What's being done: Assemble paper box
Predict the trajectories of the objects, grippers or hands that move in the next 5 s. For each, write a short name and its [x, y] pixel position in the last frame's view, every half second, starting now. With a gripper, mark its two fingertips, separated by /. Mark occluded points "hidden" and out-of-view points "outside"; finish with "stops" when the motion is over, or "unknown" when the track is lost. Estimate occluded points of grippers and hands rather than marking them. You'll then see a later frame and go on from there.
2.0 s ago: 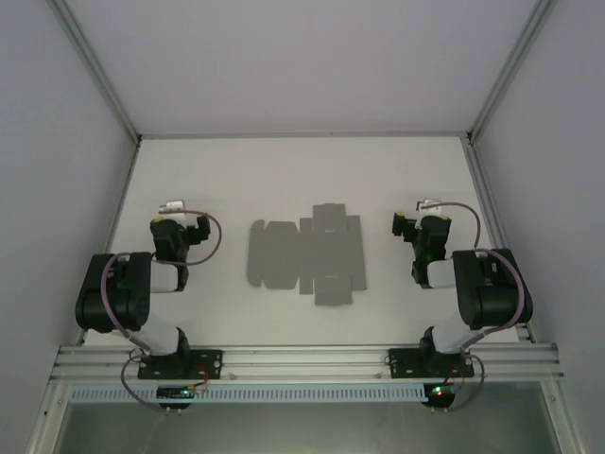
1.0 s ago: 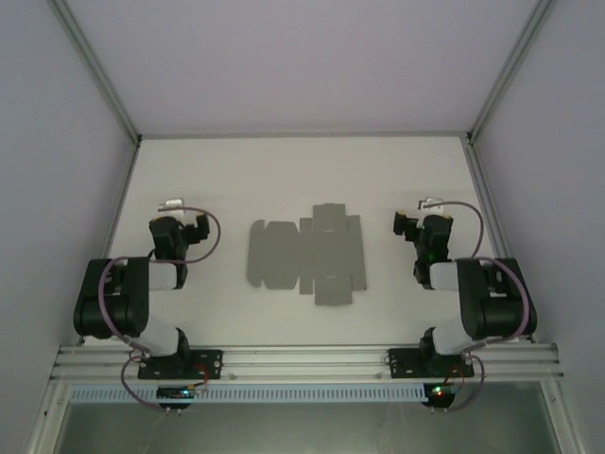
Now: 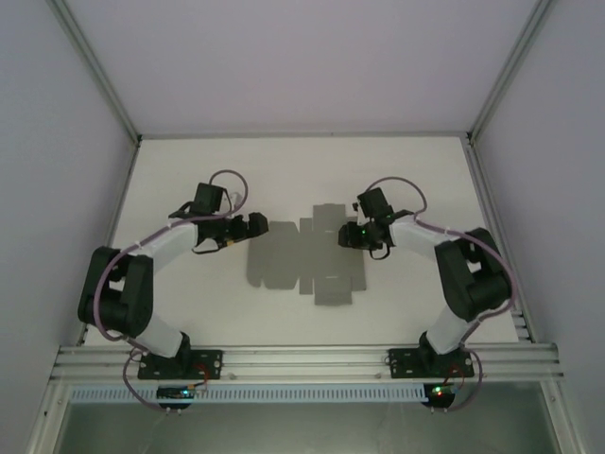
grey cardboard box: [308, 254] [309, 243] [310, 229] [312, 214] [312, 204] [305, 219] [299, 234] [296, 238] [297, 233] [298, 229] [299, 228]
robot's left gripper: [242, 234]/[267, 226] [267, 241]/[270, 240] [270, 211]/[270, 211] [265, 198]/[266, 198] [243, 210]/[260, 202] [251, 214]/[272, 203] [284, 184]/[298, 172] [285, 185]/[295, 180] [298, 193]/[308, 191] [282, 198]/[302, 195] [226, 212]/[253, 203]
robot's right gripper: [341, 237]/[354, 238] [340, 234]/[351, 236] [362, 205]/[385, 207] [367, 215]/[375, 214] [367, 217]/[367, 217] [349, 226]/[349, 226] [336, 215]/[336, 215] [336, 216]/[336, 216] [338, 212]/[338, 212] [341, 211]/[341, 211] [344, 209]/[345, 209]

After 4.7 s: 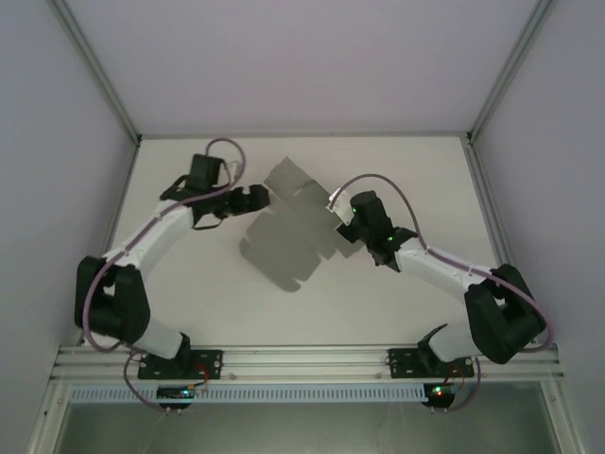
grey cardboard box: [299, 227] [300, 229] [298, 231] [297, 233] [299, 236] [302, 232] [307, 231] stops
robot's left gripper: [243, 204]/[268, 197] [235, 208]/[259, 202] [267, 208]/[282, 208] [278, 215]/[286, 215] [277, 219]/[283, 218] [235, 204]/[260, 198] [216, 182]/[244, 175] [240, 194]/[257, 192] [269, 207]/[279, 208] [274, 213]/[283, 216] [280, 204]/[288, 207]
robot's right gripper: [345, 207]/[345, 207] [344, 209]/[344, 209] [342, 211]/[342, 211] [337, 214]/[337, 214] [337, 214]/[337, 214] [337, 198]/[337, 198] [324, 193]/[324, 193] [324, 193]/[324, 193] [327, 194]/[327, 194] [324, 199]/[324, 199] [322, 201]/[322, 201]

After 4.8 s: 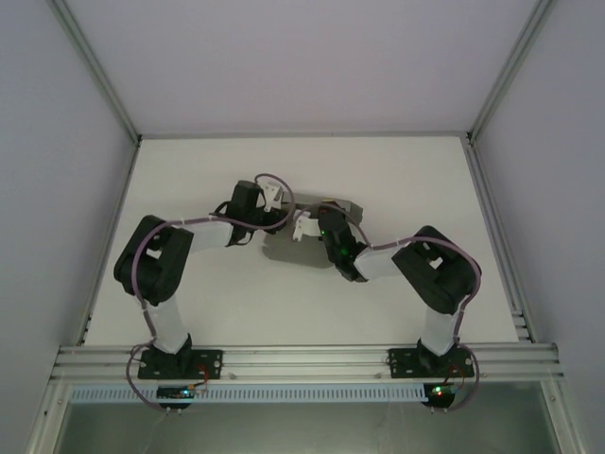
grey cardboard box: [309, 227] [308, 227] [307, 228] [306, 229] [302, 233] [308, 246] [308, 244] [310, 237] stops
robot's left gripper: [278, 209]/[287, 212] [283, 197]/[285, 198] [282, 198]/[284, 198] [282, 200]/[283, 200] [281, 202]/[282, 203] [297, 210]/[298, 211] [298, 211]/[299, 211] [293, 202]/[295, 202] [286, 207]/[296, 209] [286, 204]/[294, 206] [293, 203]/[294, 203]
robot's right gripper: [325, 201]/[325, 201] [320, 201]/[320, 201] [320, 201]/[320, 201] [319, 203]/[319, 203] [321, 224]/[336, 196] [317, 191]/[335, 178] [312, 207]/[326, 198] [311, 199]/[324, 192] [311, 200]/[325, 193] [311, 202]/[325, 195] [315, 201]/[337, 191]

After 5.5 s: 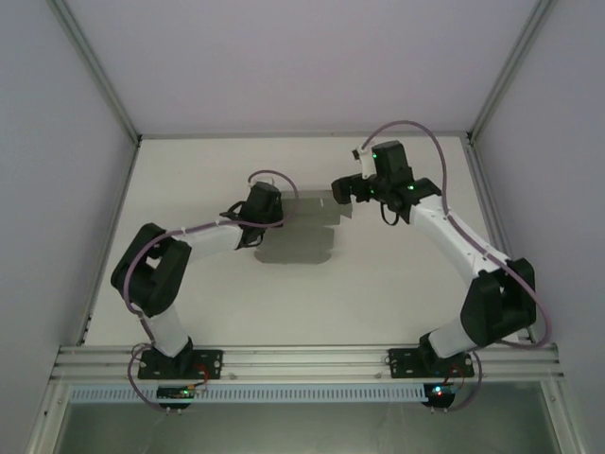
robot's right gripper: [337, 184]/[368, 174] [318, 206]/[347, 197] [325, 198]/[357, 192] [353, 218]/[386, 215] [327, 196]/[357, 190] [314, 203]/[343, 194] [371, 187]/[399, 183] [342, 198]/[355, 190] [316, 216]/[326, 206] [327, 191]/[327, 191] [325, 187]/[332, 186]

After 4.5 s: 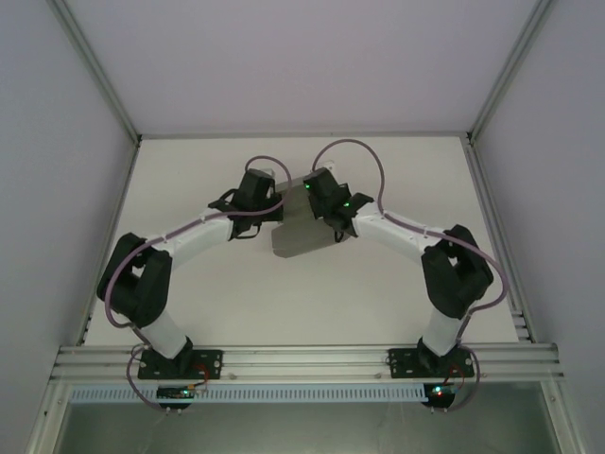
grey cardboard box: [307, 217] [309, 218] [311, 219] [310, 220] [302, 219] [297, 227] [293, 241] [290, 255] stops
robot's left gripper: [278, 202]/[279, 202] [281, 204]/[282, 204] [283, 203]/[284, 203] [281, 207]/[282, 206] [274, 201]/[275, 201] [282, 217]/[283, 218] [285, 245]/[286, 245] [284, 238]/[285, 239] [284, 229]/[289, 240] [291, 204]/[309, 234] [200, 171]/[237, 172]
robot's right gripper: [327, 191]/[328, 191] [325, 187]/[331, 186] [337, 190]/[339, 190] [334, 194]/[336, 195] [320, 189]/[348, 186] [364, 194]/[395, 193] [383, 213]/[414, 218] [390, 216]/[420, 224] [391, 215]/[421, 224] [390, 213]/[420, 218] [310, 228]/[328, 204]

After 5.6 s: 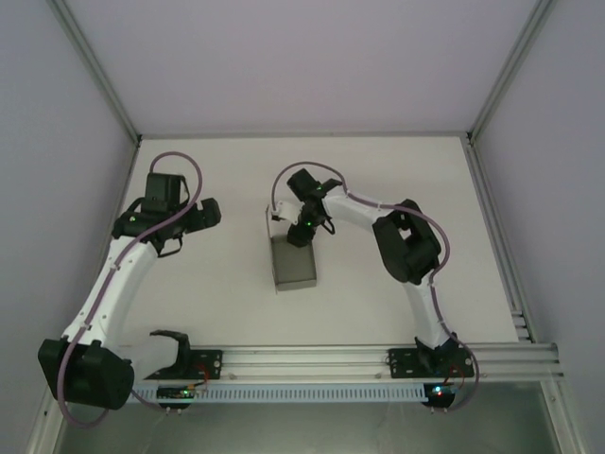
grey cardboard box: [292, 257] [298, 232] [303, 231] [305, 231] [305, 230] [307, 221] [308, 213] [309, 204] [307, 214] [304, 224] [302, 232]
robot's left gripper: [175, 218]/[210, 208] [175, 217]/[210, 207] [219, 205]/[250, 211] [264, 192]/[280, 207] [273, 206]/[275, 208] [278, 192]/[278, 192] [290, 181]/[290, 181] [293, 196]/[293, 196] [269, 211]/[295, 210] [257, 196]/[284, 185] [270, 231]/[287, 223]
robot's right gripper: [291, 238]/[294, 229] [319, 243]/[326, 240] [326, 234]/[352, 228] [328, 210]/[350, 193] [334, 207]/[338, 203] [336, 193]/[336, 193] [336, 182]/[336, 182] [337, 199]/[337, 199] [335, 210]/[336, 210] [330, 220]/[332, 220] [325, 238]/[331, 236]

